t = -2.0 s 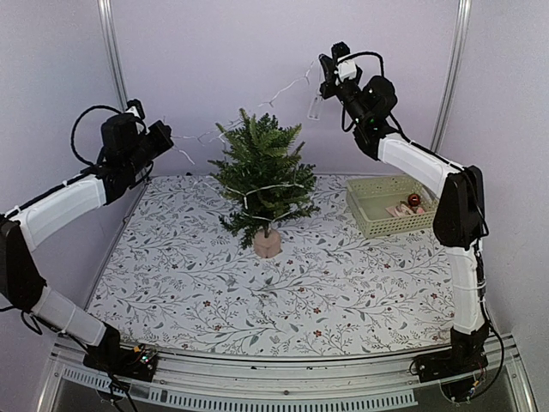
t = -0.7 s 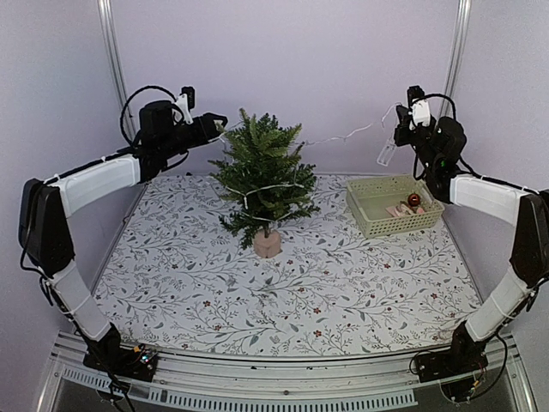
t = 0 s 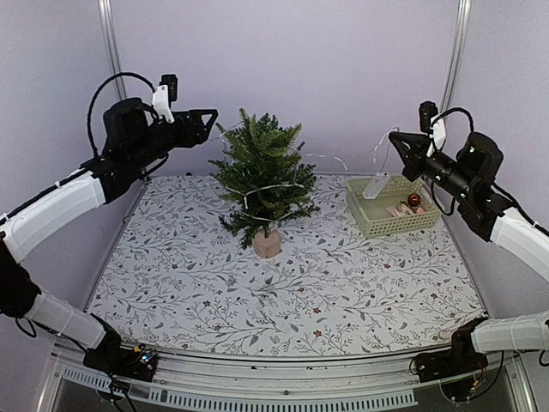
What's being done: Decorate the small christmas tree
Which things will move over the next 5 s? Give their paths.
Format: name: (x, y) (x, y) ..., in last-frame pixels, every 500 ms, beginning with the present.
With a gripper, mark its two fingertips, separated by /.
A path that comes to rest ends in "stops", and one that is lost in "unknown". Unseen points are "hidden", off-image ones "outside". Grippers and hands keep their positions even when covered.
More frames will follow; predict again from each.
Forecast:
white string lights with battery box: (287, 176) (280, 191) (270, 192) (265, 191) (263, 191) (259, 190) (249, 184) (250, 182) (252, 183) stops
robot's left gripper: (195, 115)/(217, 114) (216, 159)/(234, 174) (259, 219)/(270, 242) (276, 224)/(282, 240) (279, 231)/(279, 231) (239, 220)/(239, 220) (197, 195)/(197, 195) (192, 167)/(192, 167) (200, 168)/(200, 168) (210, 184)/(210, 184) (187, 172)/(204, 177)
robot's right gripper: (390, 135)/(390, 135) (343, 177)/(343, 177) (297, 206)/(297, 206) (283, 212)/(283, 212) (281, 210)/(281, 210) (274, 224)/(274, 211) (292, 202)/(294, 187) (307, 192)/(310, 177) (309, 195)/(313, 180) (314, 195)/(319, 181) (334, 182)/(341, 170)

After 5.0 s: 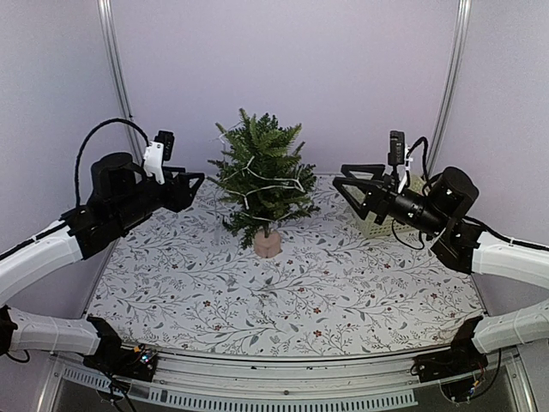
pale green perforated basket: (394, 205) (394, 205) (394, 205) (400, 214) (412, 233) (419, 266) (417, 264) (399, 248) (387, 237) (385, 234) (384, 232)
shiny red bauble: hidden hidden (414, 200) hidden hidden (451, 270) (447, 265) (431, 255) (420, 248) stops
brown ornament with cream bow: hidden (401, 210) (401, 210) (406, 220) (415, 242) (420, 277) (417, 275) (400, 258) (389, 246) stops
small pink pompom: hidden hidden (419, 210) (427, 221) (439, 245) (449, 288) (447, 286) (429, 270) (416, 260) (414, 259) (412, 258)
robot's left gripper: (185, 171)/(203, 176) (153, 156)/(180, 151) (168, 161)/(192, 153) (165, 171)/(191, 162) (169, 174)/(195, 166) (168, 177)/(195, 168) (173, 177)/(199, 168) (175, 185)/(200, 175) stops
robot's right gripper: (336, 180)/(343, 168) (382, 149)/(395, 148) (390, 159)/(405, 164) (385, 202)/(401, 206) (390, 244)/(409, 250) (395, 264)/(416, 271) (425, 254)/(445, 257) (373, 241)/(390, 246) (365, 188)/(380, 196) (402, 220)/(420, 219) (400, 240)/(418, 234)

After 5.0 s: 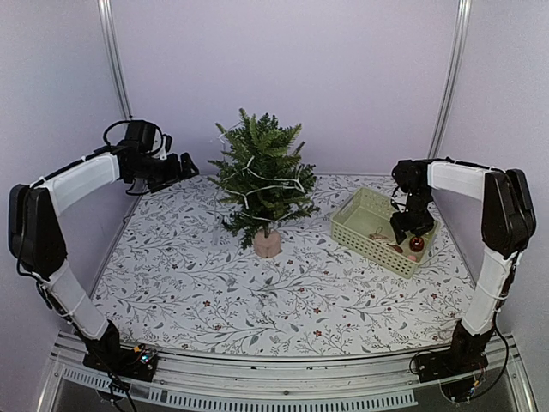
shiny red bauble: (417, 245) (417, 246) (409, 235) (399, 215) (381, 201) (356, 195) (333, 214) (331, 210) (326, 203) (322, 197) (324, 196)
robot's left gripper: (173, 183)/(198, 172) (172, 182)/(197, 172) (171, 182)/(197, 171) (169, 176)/(194, 166) (179, 168)/(203, 167) (190, 173)/(210, 186) (199, 193)/(214, 208) (219, 203)/(234, 219) (212, 197)/(229, 212) stops
robot's right gripper: (400, 241)/(418, 236) (409, 249)/(426, 241) (405, 242)/(418, 236) (391, 218)/(405, 218) (377, 196)/(385, 199) (351, 193)/(352, 195) (328, 223)/(327, 220) (327, 215)/(329, 210) (319, 209)/(322, 202) (317, 201)/(320, 194) (318, 205)/(322, 198)

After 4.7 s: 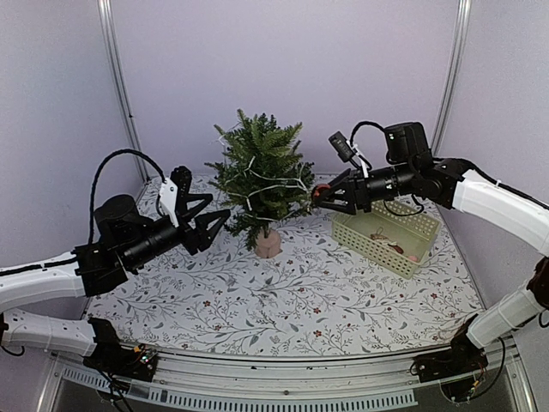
robot's left gripper: (213, 198)/(230, 213) (213, 197)/(230, 212) (237, 214)/(250, 234) (259, 224)/(268, 239) (290, 228)/(297, 241) (288, 225)/(296, 237) (293, 228)/(300, 240) (309, 219)/(317, 229) (311, 215)/(317, 221) (313, 216)/(313, 216) (312, 215)/(312, 215)
robot's right gripper: (316, 201)/(320, 194) (319, 205)/(323, 198) (322, 204)/(325, 197) (324, 205)/(325, 197) (324, 205)/(326, 198) (324, 205)/(326, 199) (329, 207)/(328, 199) (324, 210)/(324, 202) (323, 212)/(322, 204) (321, 212)/(321, 204) (319, 209)/(320, 201)

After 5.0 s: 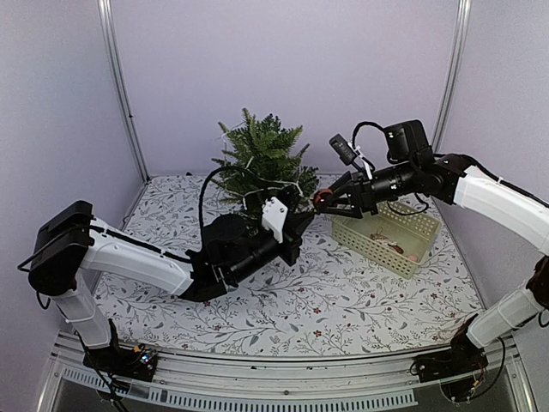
shiny red bauble: (323, 200) (321, 198) (319, 198) (319, 201) (320, 206) (315, 214) (303, 223) stops
robot's left gripper: (311, 215)/(311, 215) (309, 213)/(309, 213) (306, 212)/(306, 212) (305, 213)/(305, 213) (303, 213)/(308, 216) (296, 212)/(310, 224) (282, 209)/(301, 226) (228, 199)/(249, 213) (196, 204)/(213, 207) (188, 213)/(200, 211) (207, 225)/(218, 224)
robot's right gripper: (319, 208)/(320, 200) (315, 206)/(317, 199) (314, 206)/(316, 198) (313, 207)/(317, 201) (316, 215)/(319, 209) (318, 218)/(321, 212) (320, 221)/(325, 212) (369, 198)/(381, 196) (376, 214)/(389, 215) (349, 235)/(359, 234) (365, 228)/(376, 229)

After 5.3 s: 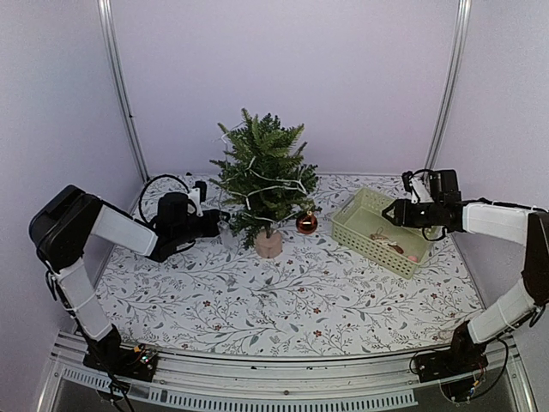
white string lights with battery box: (256, 186) (267, 188) (273, 191) (273, 191) (273, 191) (273, 192) (275, 194) stops
small green christmas tree: (265, 179) (274, 180) (279, 181) (279, 181) (279, 181) (280, 182) (281, 184) (275, 184) stops
shiny red bauble: (306, 223) (322, 215) (334, 210) (334, 209) (339, 206) (338, 206) (337, 200) (322, 179) hidden hidden hidden
robot's left gripper: (219, 217)/(229, 216) (248, 228)/(256, 229) (261, 249)/(268, 251) (243, 237)/(249, 237) (261, 217)/(266, 217) (270, 228)/(274, 229) (270, 237)/(274, 238) (262, 243)/(265, 244) (256, 251)/(261, 252) (244, 234)/(251, 235) (238, 227)/(246, 229)
robot's right gripper: (383, 214)/(394, 215) (377, 228)/(388, 230) (372, 226)/(380, 227) (348, 253)/(352, 253) (316, 259)/(319, 260) (300, 249)/(302, 250) (295, 250)/(297, 251) (290, 243)/(291, 243) (293, 244)/(295, 245) (319, 232)/(323, 233) (367, 195)/(378, 197)

